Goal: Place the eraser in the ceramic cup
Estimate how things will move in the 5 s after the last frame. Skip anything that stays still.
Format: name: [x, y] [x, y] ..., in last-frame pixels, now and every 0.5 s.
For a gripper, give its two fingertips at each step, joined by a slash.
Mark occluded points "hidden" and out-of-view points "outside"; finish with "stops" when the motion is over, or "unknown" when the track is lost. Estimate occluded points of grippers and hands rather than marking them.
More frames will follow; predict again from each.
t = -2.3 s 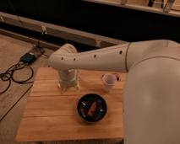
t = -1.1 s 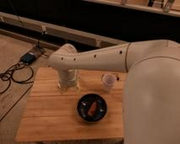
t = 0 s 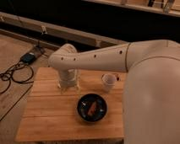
robot's right gripper: [63, 95]/[80, 93] [63, 95]/[80, 93] [68, 94]/[85, 94] [78, 87]/[94, 91] [87, 81]/[102, 86] [92, 77]/[107, 81] [97, 74]/[111, 78] [103, 72]/[117, 76] [107, 70]/[121, 74] [106, 72]/[117, 78] [103, 74]/[113, 81]

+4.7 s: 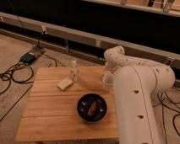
black and red eraser: [111, 77] [108, 77] [107, 77] [107, 76] [104, 73] [101, 72] [98, 72] [97, 72] [99, 71] [99, 72] [101, 75]
robot's right gripper: [104, 72]/[115, 79] [103, 75]/[112, 82] [104, 76]/[111, 82] [107, 76]/[108, 77] [105, 73]/[106, 73] [103, 69]/[104, 70] [100, 70]/[101, 71] [98, 73]/[99, 74] [102, 72]/[102, 73] [100, 74]/[100, 75] [103, 77]/[103, 78]

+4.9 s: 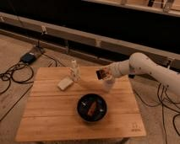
black and red eraser: [102, 74] [101, 77] [102, 76] [104, 75] [104, 75] [103, 75] [103, 75] [104, 75] [105, 74] [106, 74] [104, 75]
robot's right gripper: [102, 76]/[102, 77] [101, 79]/[102, 80] [102, 81]/[102, 83] [104, 78]/[104, 79] [104, 77]/[104, 78] [103, 77]/[103, 78] [103, 77]/[103, 78] [104, 77]/[104, 78] [105, 77]/[105, 78] [105, 77]/[105, 78] [103, 77]/[103, 79]

